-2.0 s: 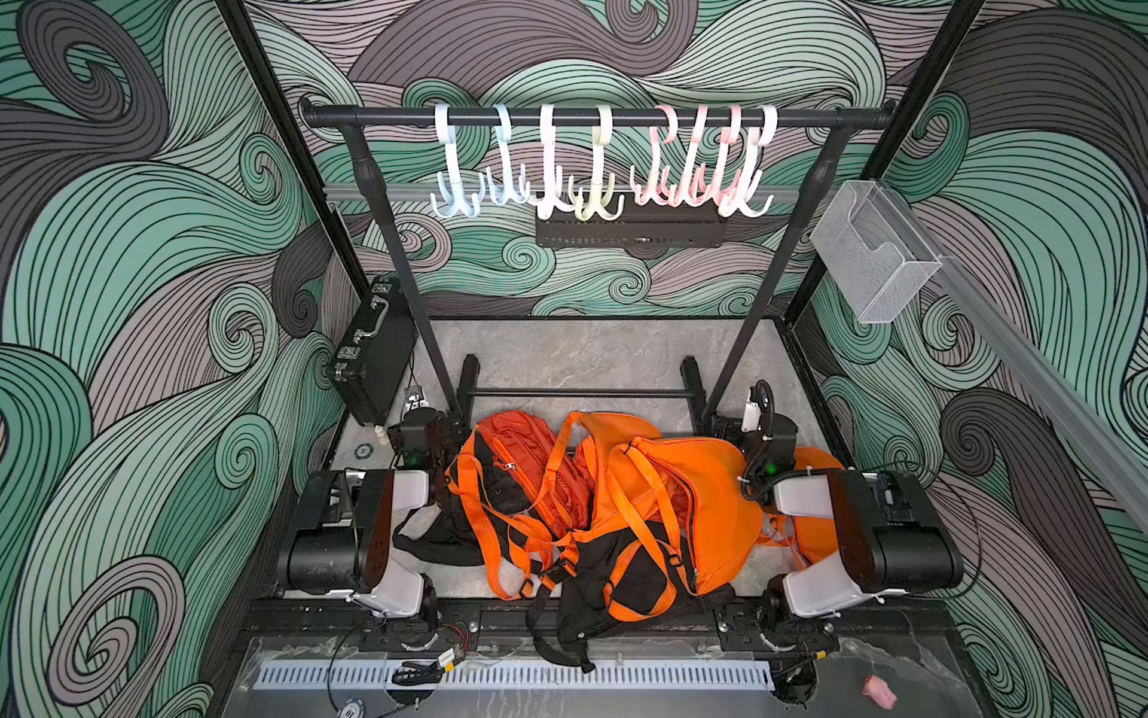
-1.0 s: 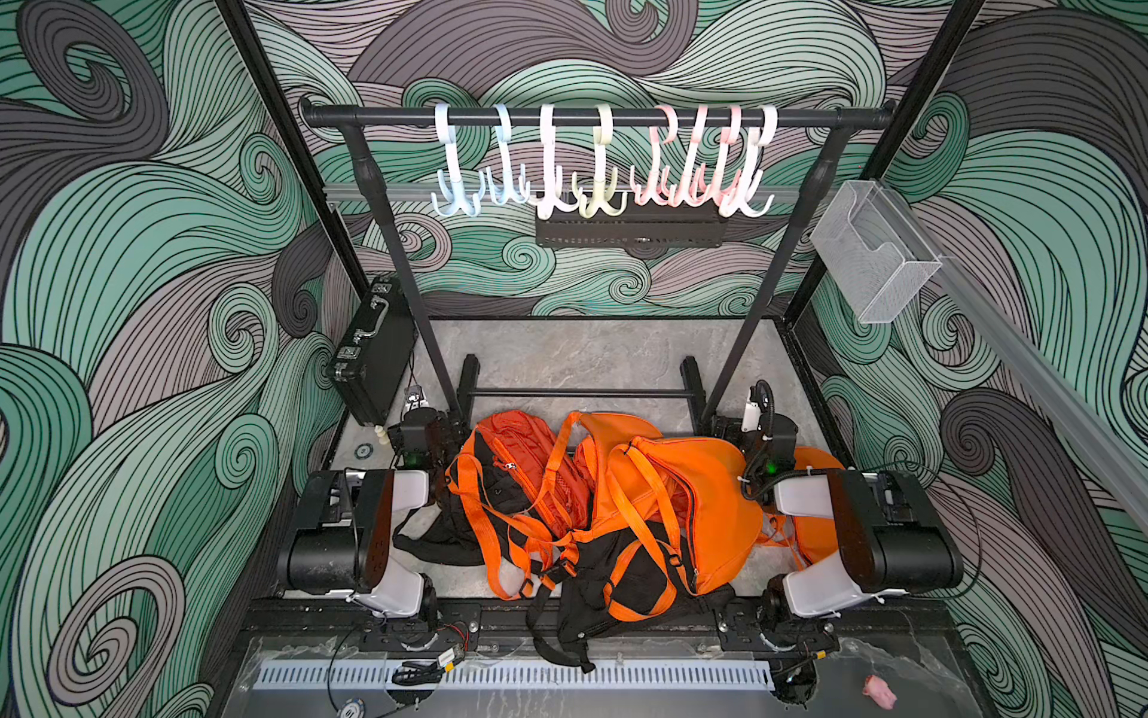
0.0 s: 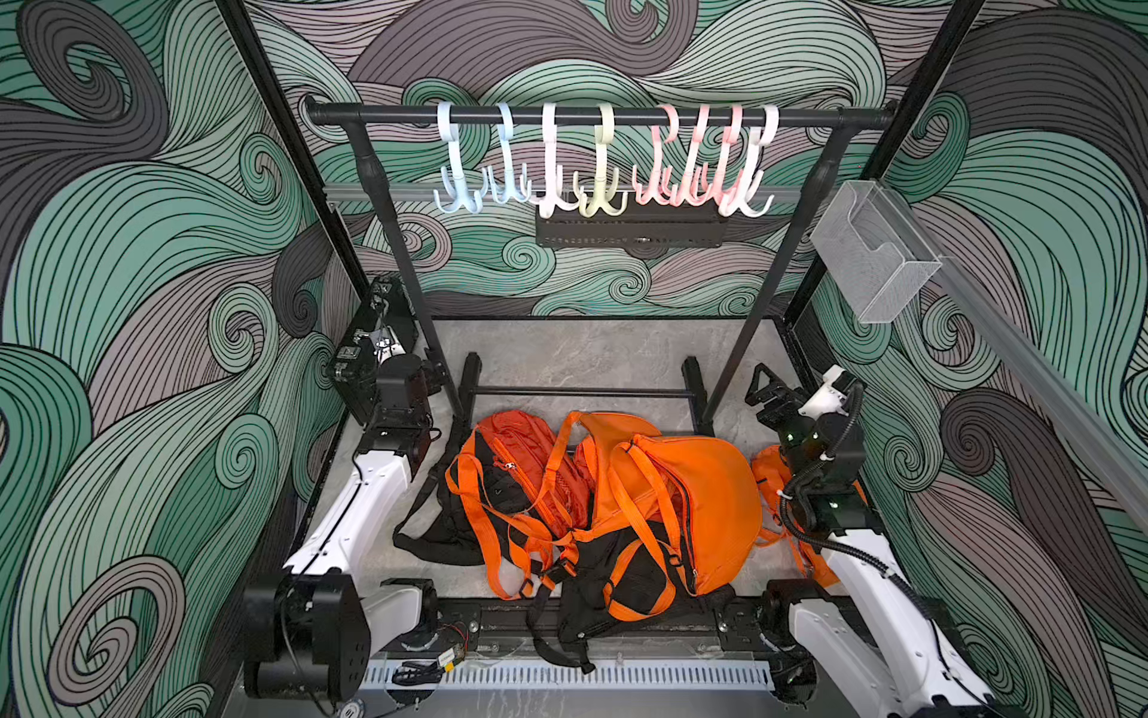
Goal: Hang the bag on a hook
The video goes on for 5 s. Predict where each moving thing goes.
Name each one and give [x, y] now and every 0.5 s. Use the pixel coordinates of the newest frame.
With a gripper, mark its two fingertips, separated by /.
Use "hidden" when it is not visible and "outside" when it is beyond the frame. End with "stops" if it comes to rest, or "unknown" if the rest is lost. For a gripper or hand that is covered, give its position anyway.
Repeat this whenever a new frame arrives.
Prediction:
orange sling bag: [692, 510] [692, 510] [692, 510] [692, 510] [692, 510] [702, 511] [679, 497] [662, 483] [671, 475] [709, 414] [723, 357]
robot's left gripper: [379, 368]/[426, 351] [395, 400]/[438, 376] [414, 418]/[460, 403] [422, 418]/[468, 405] [433, 416]/[478, 406] [521, 398]/[557, 420] [631, 432]/[657, 477] [626, 415]/[649, 444] [633, 417]/[634, 418] [664, 304]/[664, 304] [688, 251]/[688, 251]
robot's right gripper: [759, 365]/[794, 386] [657, 425]/[700, 420] [615, 541]/[644, 521] [636, 541]/[647, 534] [647, 513]/[647, 513] [651, 425]/[651, 425] [661, 365]/[661, 365] [704, 350]/[704, 350] [725, 346]/[725, 346] [816, 253]/[816, 253] [834, 162]/[834, 162]

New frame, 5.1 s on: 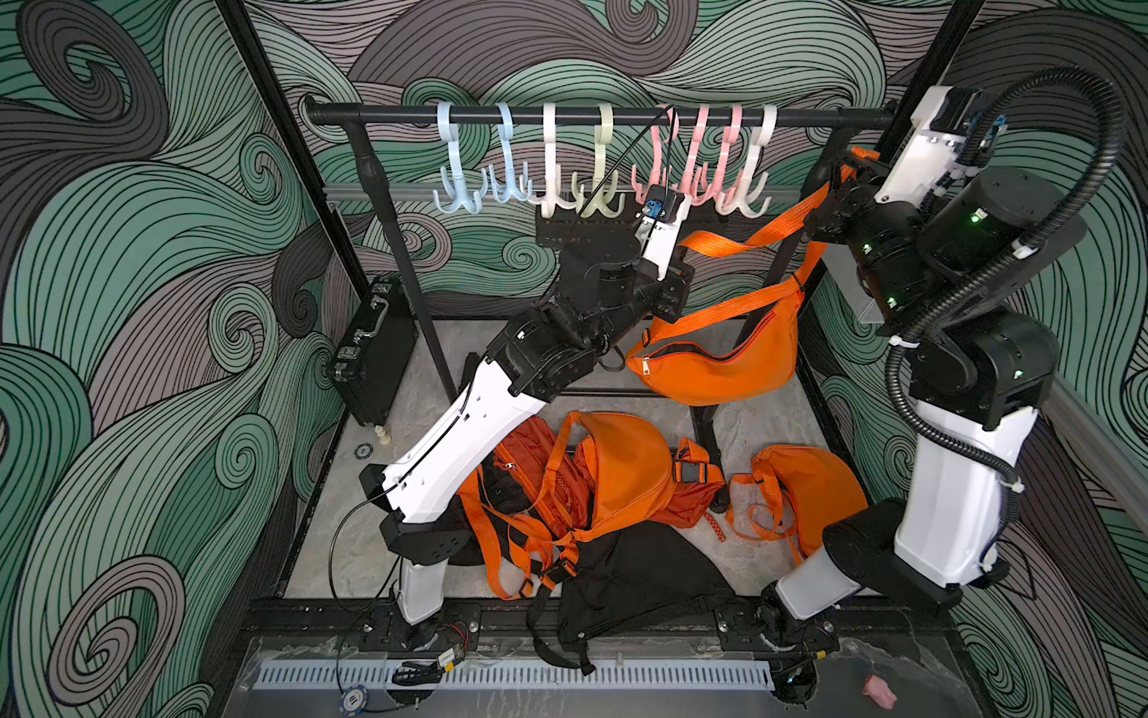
orange sling bag: [725, 346] [707, 337] [703, 341] [706, 338] [718, 351] [730, 367] [739, 377] [748, 373] [750, 358] stops
white plastic hook: [752, 171] [752, 171] [748, 169] [748, 167] [749, 166] [752, 164] [781, 167] [786, 165] stops
robot's left gripper: [682, 245]/[682, 245] [648, 202]/[648, 202] [666, 228]/[666, 228] [686, 201]/[686, 201] [706, 226]/[706, 226] [710, 276]/[710, 276] [726, 288]/[730, 290] [672, 301]/[719, 337] [589, 362]/[633, 399] [561, 388]/[601, 424] [559, 388]/[599, 424]
robot's right gripper: [840, 156]/[840, 156] [846, 126]/[846, 126] [799, 153]/[799, 153] [793, 158]/[793, 158] [785, 174]/[785, 174] [787, 212]/[787, 212] [823, 235]/[823, 235] [814, 237]/[856, 260] [812, 382]/[867, 412] [750, 482]/[793, 508] [771, 478]/[773, 479]

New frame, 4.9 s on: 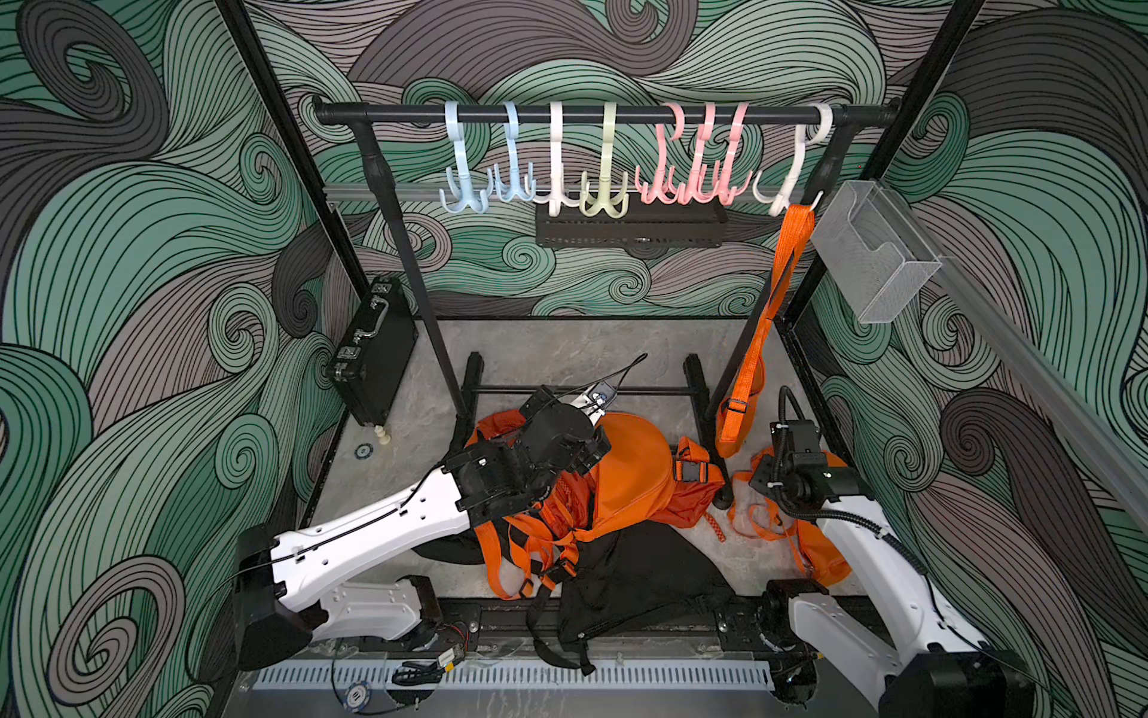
orange sling bag: [811, 513] [811, 499] [761, 450] [762, 452] [757, 449] [734, 467] [723, 498] [721, 536] [713, 534] stops
robot's left gripper: [558, 388]/[599, 425] [582, 399]/[619, 443] [684, 436]/[710, 501] [700, 424]/[725, 481] [702, 438]/[708, 451] [677, 455]/[677, 455] [662, 409]/[662, 409] [653, 376]/[653, 376] [654, 364]/[654, 364] [626, 342]/[626, 342] [640, 325]/[640, 325]
robot's right gripper: [767, 477]/[782, 485] [784, 429]/[784, 429] [838, 373]/[838, 373] [806, 372]/[806, 372] [796, 376]/[796, 376] [782, 381]/[782, 381] [742, 394]/[769, 394] [721, 404]/[737, 375] [645, 422]/[659, 404] [702, 377]/[702, 377] [651, 399]/[672, 377]

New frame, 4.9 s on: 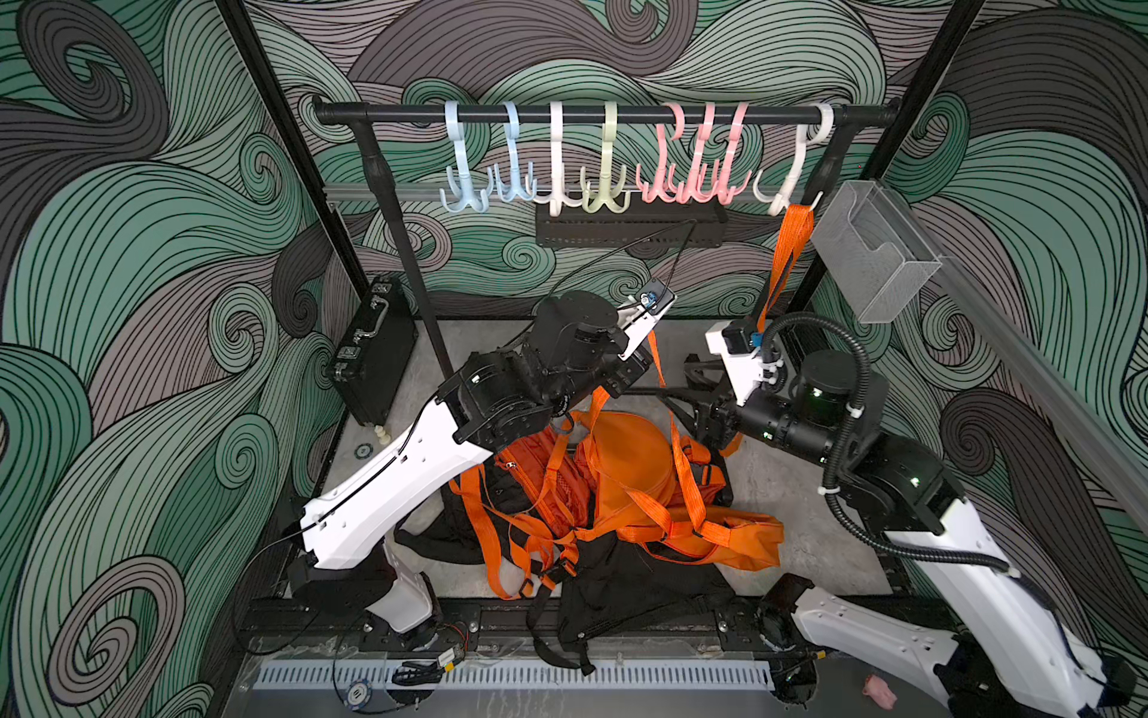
orange sling bag: [709, 526] [710, 526] [715, 460] [692, 426] [696, 412] [733, 439] [690, 358] [712, 379] [692, 385] [683, 368] [696, 389]
pink plastic hook: [728, 162] [728, 162] [728, 162] [728, 162] [728, 162] [728, 162] [728, 162] [728, 162] [726, 160] [727, 158] [759, 161]
robot's left gripper: [638, 325]/[638, 325] [641, 332]/[641, 332] [666, 270]/[666, 270] [690, 275]/[691, 276] [670, 283]/[672, 285] [682, 248]/[682, 248] [705, 276]/[705, 276] [716, 284]/[716, 284] [704, 274]/[704, 274] [707, 283]/[707, 283] [705, 289]/[716, 297]
robot's right gripper: [660, 392]/[682, 368] [674, 385]/[674, 385] [728, 281]/[728, 281] [729, 219]/[729, 219] [745, 211]/[745, 211] [758, 172]/[758, 172] [753, 161]/[753, 161] [750, 159]/[750, 159] [742, 171]/[742, 171] [732, 206]/[732, 206] [763, 225]/[763, 225]

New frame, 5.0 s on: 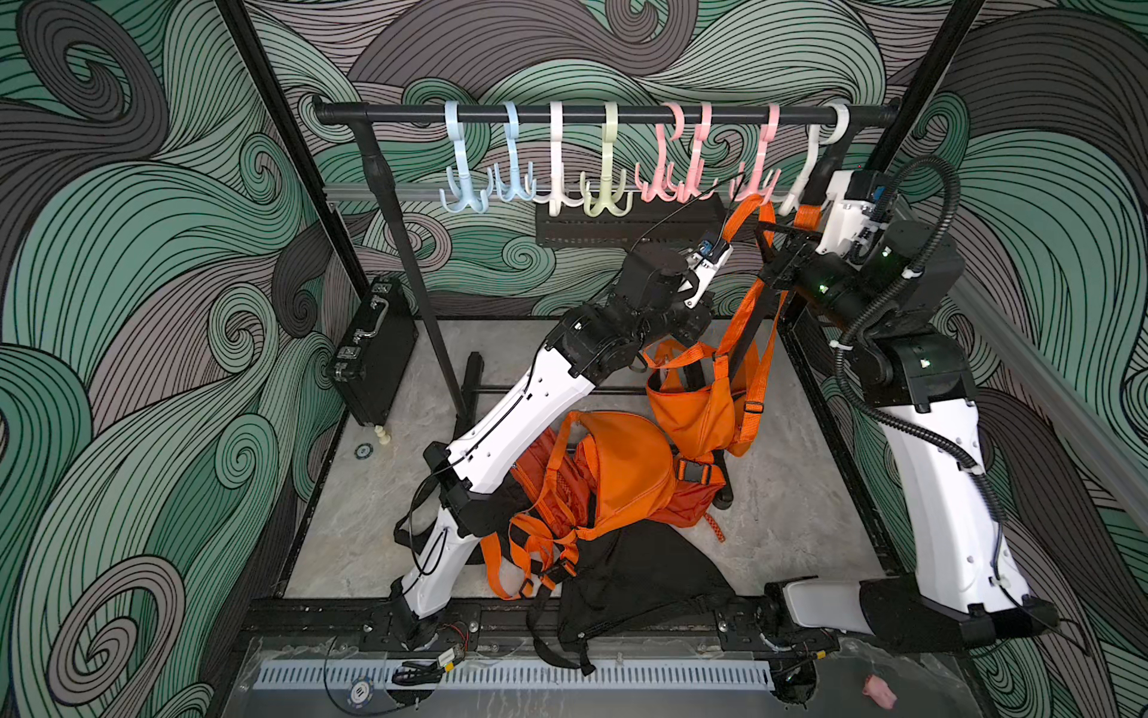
robot's left gripper: [705, 289]/[714, 296] [667, 302]/[709, 342] [566, 357]/[609, 394] [492, 368]/[543, 386] [432, 371]/[491, 367] [408, 375]/[468, 363] [406, 373]/[467, 363] [407, 373]/[467, 363] [389, 377]/[450, 361] stops
robot's right gripper: [758, 225]/[758, 225] [766, 231]/[789, 236] [765, 298]/[800, 295] [640, 488]/[668, 471] [541, 545]/[558, 513] [515, 537]/[523, 516] [520, 501]/[523, 496] [508, 527]/[516, 507] [490, 537]/[497, 518] [482, 545]/[490, 524] [490, 540]/[494, 528]

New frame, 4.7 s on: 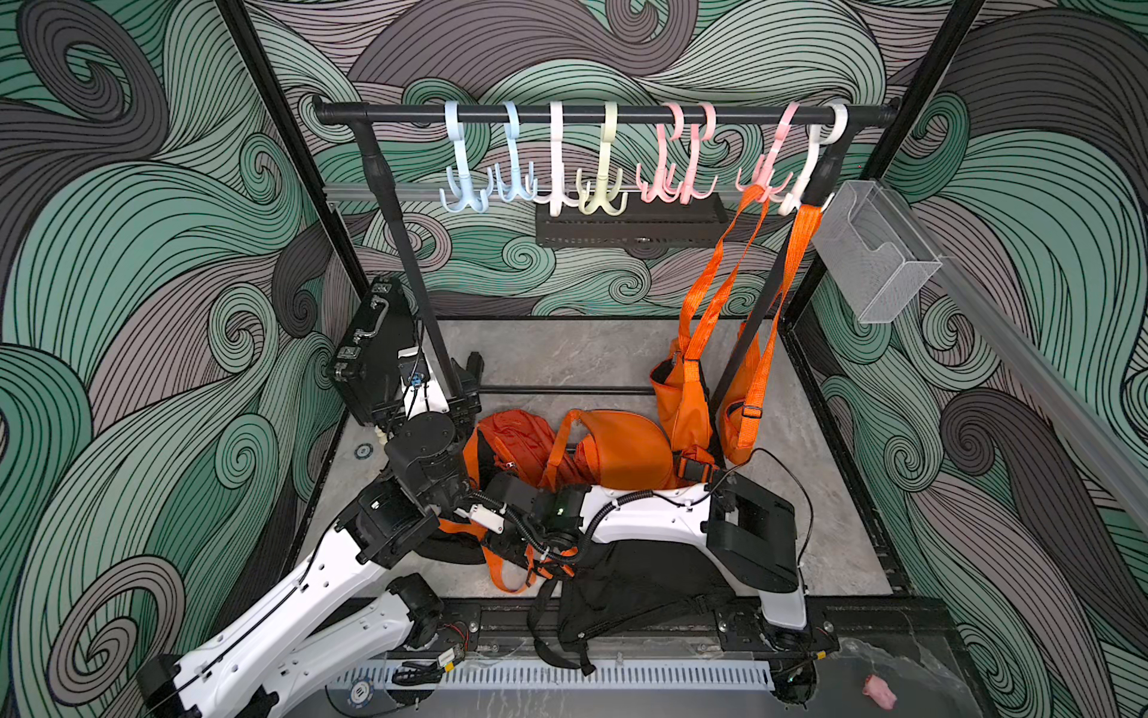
orange sling bag: [621, 472] [621, 470] [621, 467] [622, 455] [631, 447] [657, 431] [701, 472] [697, 427] [675, 382] stops
robot's left gripper: [388, 377]/[449, 361] [387, 377]/[448, 361] [447, 364]/[505, 374] [541, 385]/[580, 428] [564, 435]/[586, 461] [565, 438]/[565, 438] [594, 295]/[594, 295] [641, 254]/[641, 254] [658, 267]/[658, 267] [645, 243]/[645, 243] [649, 251]/[649, 251]
robot's right gripper: [484, 544]/[491, 526] [494, 532]/[494, 531] [523, 465]/[523, 465] [578, 424]/[578, 423] [596, 401]/[596, 401] [646, 361]/[646, 361] [744, 234]/[744, 234] [705, 191]/[706, 191] [722, 173]/[722, 173] [710, 170]/[710, 170] [700, 195]/[700, 195]

